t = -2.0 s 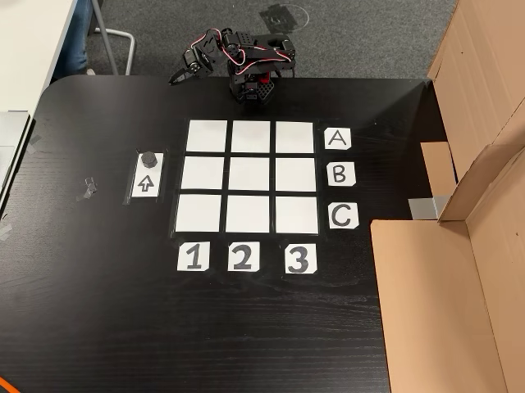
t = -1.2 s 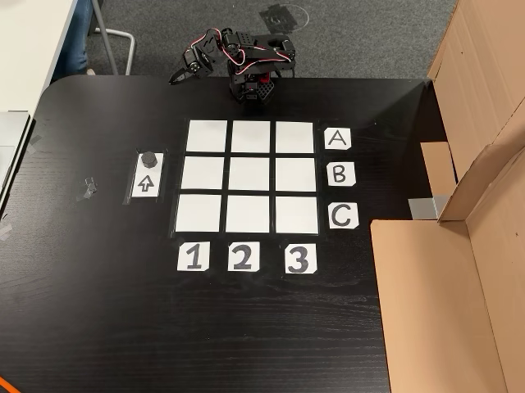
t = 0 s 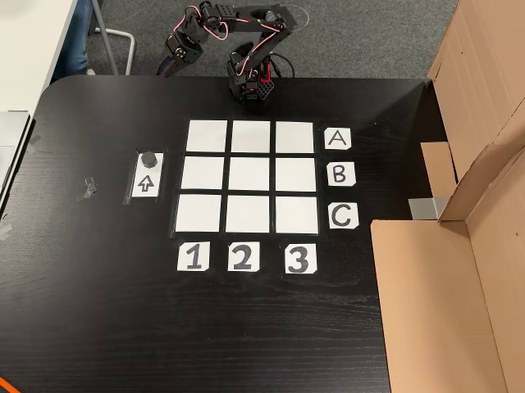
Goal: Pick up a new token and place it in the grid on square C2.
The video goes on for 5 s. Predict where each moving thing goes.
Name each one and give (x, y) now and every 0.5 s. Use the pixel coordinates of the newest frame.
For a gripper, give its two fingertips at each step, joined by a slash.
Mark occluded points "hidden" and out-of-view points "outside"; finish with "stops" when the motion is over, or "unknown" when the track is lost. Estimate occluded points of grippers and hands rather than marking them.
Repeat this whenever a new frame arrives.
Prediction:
gripper: (163, 77)/(158, 76) (164, 80)/(147, 79) (162, 85)/(140, 87) (154, 92)/(131, 97) (152, 102)/(127, 111) (151, 117)/(124, 131) (151, 132)/(124, 148) (152, 146)/(127, 162) (158, 154)/(134, 172) (160, 156)/(135, 174) (159, 156)/(149, 162)

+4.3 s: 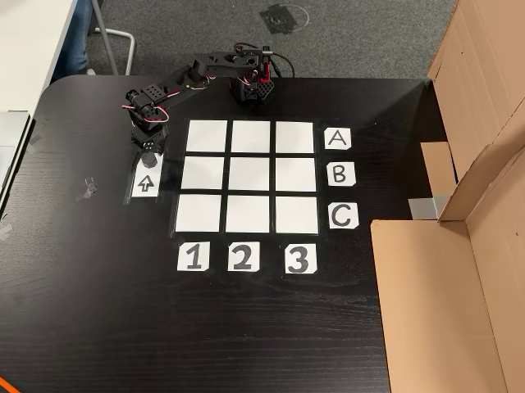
dark gray round token: (148, 160) (148, 158) (148, 156) (148, 155) (153, 155) (167, 159) (193, 168) (216, 178) (229, 190) (238, 199) (242, 205)
gripper: (159, 156)/(135, 173) (158, 155)/(135, 170) (158, 157)/(148, 162) (154, 155)/(144, 160) (154, 153)/(144, 159) (171, 162)/(162, 169) (196, 168)/(189, 177) (221, 176)/(217, 185) (228, 189)/(224, 198) (240, 198)/(236, 207) (246, 201)/(243, 210)

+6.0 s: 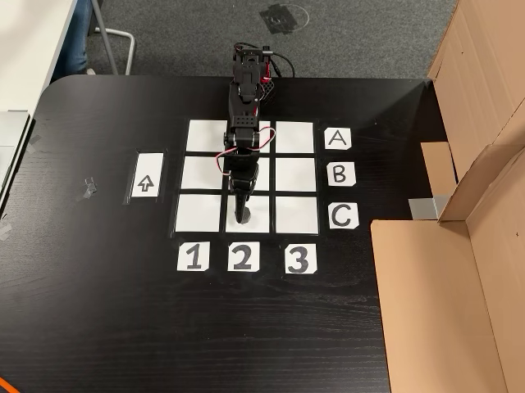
gripper: (247, 202)/(240, 224) (231, 190)/(219, 209) (199, 163)/(180, 170) (165, 122)/(140, 116) (160, 95)/(136, 85) (165, 82)/(164, 82) (174, 78)/(174, 78) (171, 73)/(171, 73) (176, 74)/(176, 74) (177, 77)/(177, 77) (177, 81)/(177, 81)

